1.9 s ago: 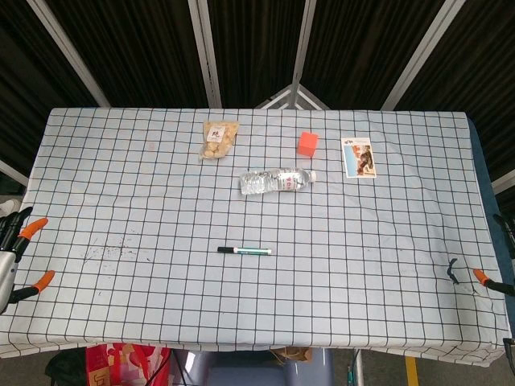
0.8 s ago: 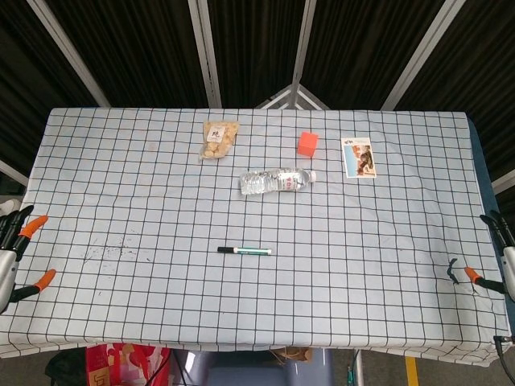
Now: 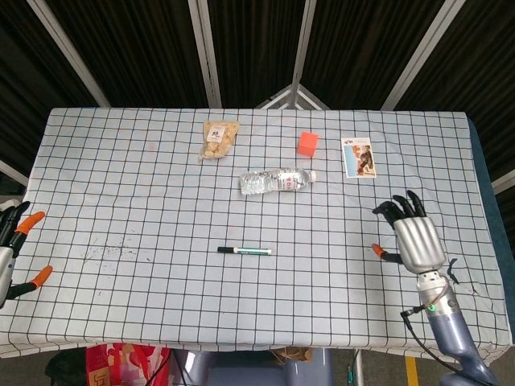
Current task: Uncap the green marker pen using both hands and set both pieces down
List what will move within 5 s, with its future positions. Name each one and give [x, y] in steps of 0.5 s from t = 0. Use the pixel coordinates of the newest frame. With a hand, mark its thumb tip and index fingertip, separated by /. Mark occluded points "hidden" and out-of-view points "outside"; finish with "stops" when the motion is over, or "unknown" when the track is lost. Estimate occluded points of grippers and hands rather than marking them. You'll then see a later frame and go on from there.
left robot hand: [50, 268]/[43, 214] [50, 266]/[43, 212] [54, 263]/[47, 210] [60, 262]/[55, 209] [62, 260]/[57, 208] [61, 260]/[56, 208] [60, 261]/[55, 208] [58, 260]/[53, 208] stops
right robot hand: [374, 246]/[373, 211] [313, 253]/[310, 221] [282, 259]/[276, 231] [268, 260]/[263, 236] [258, 262]/[252, 239] [251, 265]/[246, 243] [250, 263]/[246, 245] [252, 260]/[249, 244] [256, 258]/[253, 245] stops

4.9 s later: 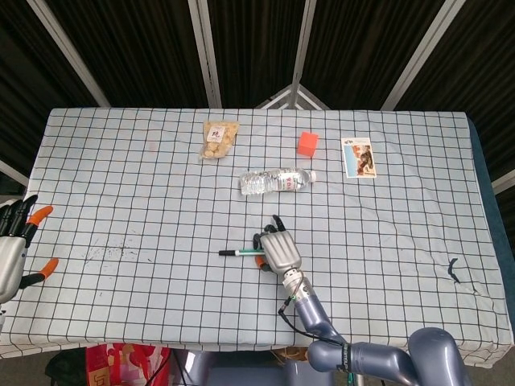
green marker pen: [252, 253] [251, 250] [252, 244] [277, 226] [320, 214] [314, 222] [287, 223] [274, 219] [268, 217] [257, 217] [256, 215]
black marker cap: [227, 253] [225, 248] [225, 240] [249, 219] [286, 206] [276, 216] [256, 220] [243, 217] [234, 216] [224, 216] [224, 214]
left robot hand: [56, 260]/[51, 208] [54, 260]/[48, 208] [54, 259]/[48, 208] [68, 257]/[64, 205] [99, 253]/[99, 200] [143, 243]/[147, 190] [169, 232]/[178, 189] [186, 228]/[197, 190] [201, 227]/[212, 190] [213, 227]/[225, 191] [218, 228]/[228, 197]
right robot hand: [257, 257]/[256, 248] [256, 255]/[255, 245] [257, 250]/[256, 239] [283, 232]/[282, 221] [325, 221]/[325, 209] [319, 230]/[318, 217] [292, 230]/[290, 217] [279, 227]/[276, 214] [273, 225]/[270, 212] [263, 225]/[260, 212] [261, 223]/[258, 210]

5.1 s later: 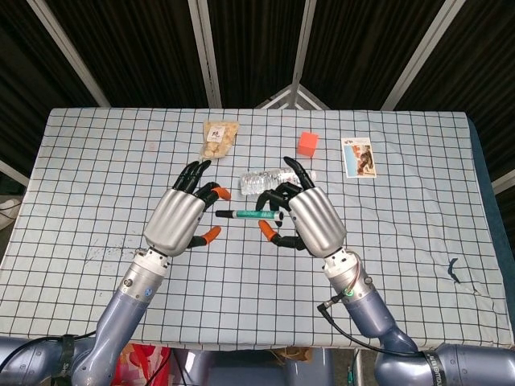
green marker pen: [256, 215] [257, 213] [257, 214] [258, 213] [259, 213] [260, 213] [261, 213] [263, 211] [263, 211] [264, 210] [268, 206]
left robot hand: [219, 228]/[229, 198] [224, 227]/[232, 205] [223, 224]/[230, 204] [225, 222]/[230, 205] [227, 222]/[231, 207] [226, 221]/[230, 208] [226, 220]/[229, 208] [224, 218]/[226, 206] [223, 216]/[226, 205] [219, 213]/[221, 202] [218, 212]/[220, 201]
right robot hand: [262, 222]/[258, 209] [262, 220]/[260, 208] [262, 221]/[260, 209] [263, 220]/[260, 208] [263, 220]/[261, 208] [264, 220]/[261, 208] [266, 219]/[263, 208] [269, 217]/[266, 206] [268, 217]/[266, 206] [271, 216]/[268, 205] [275, 212]/[272, 201]

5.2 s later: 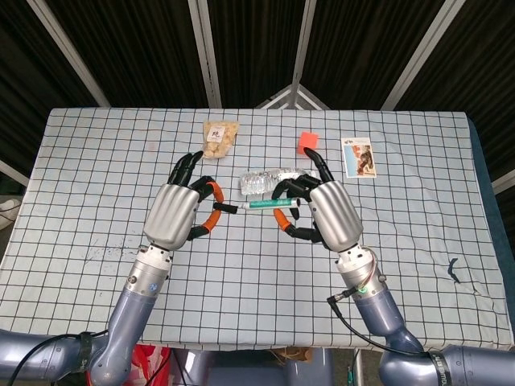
green marker pen: [270, 204] [294, 198] [293, 221] [289, 239] [281, 249] [280, 249] [279, 244] [281, 244] [289, 247] [294, 244] [294, 244]
black marker cap: [225, 208] [183, 196] [165, 209] [168, 223] [177, 231] [187, 234] stops
left robot hand: [218, 211]/[220, 201] [177, 202]/[177, 190] [160, 215]/[160, 204] [163, 228]/[164, 218] [172, 235]/[173, 224] [179, 239]/[185, 213] [165, 235]/[169, 201] [147, 228]/[149, 191] [146, 228]/[149, 191] [137, 236]/[140, 195] [112, 246]/[112, 206]
right robot hand: [277, 211]/[274, 199] [304, 205]/[302, 193] [303, 227]/[302, 216] [297, 244]/[297, 234] [289, 254]/[289, 244] [288, 255]/[287, 245] [287, 250]/[286, 240] [287, 249]/[287, 240] [290, 260]/[293, 222] [327, 259]/[333, 211] [391, 263]/[399, 218]

